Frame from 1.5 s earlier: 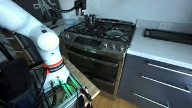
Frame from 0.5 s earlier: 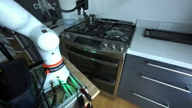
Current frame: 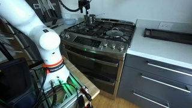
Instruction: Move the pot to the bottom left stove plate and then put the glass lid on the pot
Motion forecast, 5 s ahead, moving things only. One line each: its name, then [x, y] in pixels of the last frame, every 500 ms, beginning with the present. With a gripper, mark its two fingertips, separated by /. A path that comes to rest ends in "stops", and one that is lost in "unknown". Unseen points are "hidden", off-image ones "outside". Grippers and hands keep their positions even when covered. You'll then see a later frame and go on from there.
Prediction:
steel saucepan: [90, 19] [90, 19] [90, 19] [90, 19] [90, 19] [90, 19] [90, 19] [90, 19] [89, 19] [87, 19] [85, 20]
gripper: [87, 14]/[82, 13] [89, 15]/[86, 13] [90, 17]/[87, 15] [90, 17]/[88, 15] [91, 16]/[89, 13] [90, 18]/[88, 15] [90, 19]/[89, 16] [90, 20]/[88, 17] [90, 20]/[89, 19] [89, 20]/[89, 20] [88, 20]/[88, 20]

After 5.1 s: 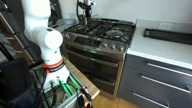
steel saucepan: [85, 20] [84, 20] [83, 20] [82, 21] [81, 22] [80, 23] stops
gripper: [88, 20]/[88, 20] [87, 20]/[87, 20] [86, 20]/[86, 20] [85, 21]/[85, 21] [84, 22]/[83, 22] [83, 23]/[83, 23] [84, 21]/[82, 20] [88, 18]/[84, 15] [95, 20]/[92, 18] [109, 25]/[106, 24] [112, 28]/[110, 26]

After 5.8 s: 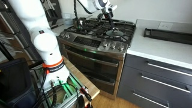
glass lid: [115, 33] [114, 31] [113, 30] [111, 27] [104, 21] [98, 15] [91, 12] [87, 13] [86, 13] [82, 13] [80, 15]
gripper: [114, 31]/[113, 29] [115, 30]/[114, 30] [114, 30]/[114, 29] [111, 24]/[111, 24] [106, 17]/[106, 16] [99, 10]/[98, 10] [90, 9]/[89, 8] [88, 10]/[87, 10] [86, 10]/[85, 10] [82, 10]/[81, 10] [79, 12]/[78, 12]

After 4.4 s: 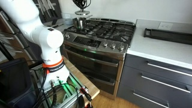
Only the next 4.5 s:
glass lid: [82, 12] [80, 14] [79, 16] [79, 17] stops
gripper: [83, 9]/[82, 9] [79, 12]/[78, 12] [79, 13]/[78, 13] [79, 14]/[78, 14] [80, 15]/[78, 15] [80, 15]/[78, 15] [80, 16]/[79, 16] [80, 14]/[78, 14] [82, 6]/[75, 6] outside

